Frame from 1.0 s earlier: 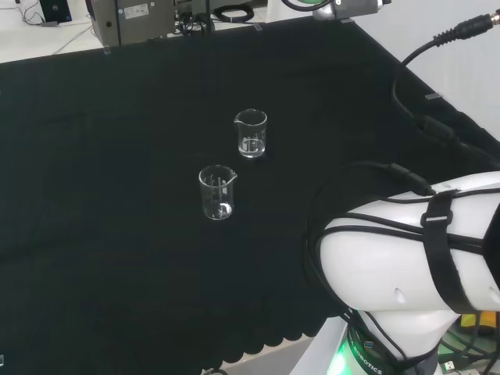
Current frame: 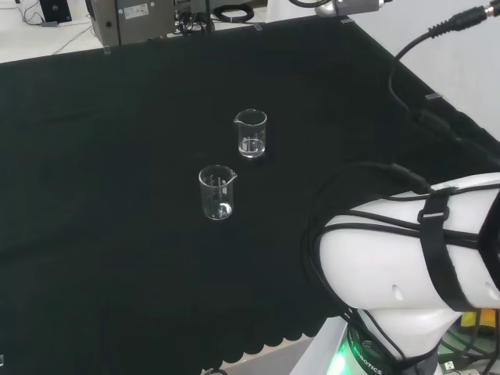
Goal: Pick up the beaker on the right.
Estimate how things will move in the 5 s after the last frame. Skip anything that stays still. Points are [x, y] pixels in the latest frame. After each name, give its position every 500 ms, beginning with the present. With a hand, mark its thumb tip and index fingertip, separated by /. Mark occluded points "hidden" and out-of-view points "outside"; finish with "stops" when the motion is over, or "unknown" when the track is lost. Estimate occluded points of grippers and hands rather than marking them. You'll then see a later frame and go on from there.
five-fingered robot hand: outside outside [276, 16]/[295, 1] [279, 47]/[296, 23] [272, 45]/[284, 16] [271, 81]/[279, 53] [269, 103]/[271, 73] [268, 117]/[266, 86] [265, 125]/[261, 92] [259, 131]/[255, 96] [252, 137]/[248, 102]

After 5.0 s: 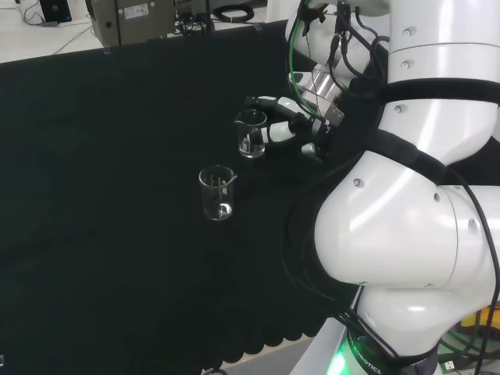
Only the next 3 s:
glass beaker with clear liquid: [252, 134] [251, 133] [250, 132] [250, 132] [249, 131] [248, 130] [255, 120]
five-fingered robot hand: [252, 137]/[248, 102] [251, 138]/[247, 105] [249, 138]/[245, 108] [247, 137]/[244, 111] [245, 137]/[242, 113] [243, 136]/[241, 113] [248, 125]/[251, 102]

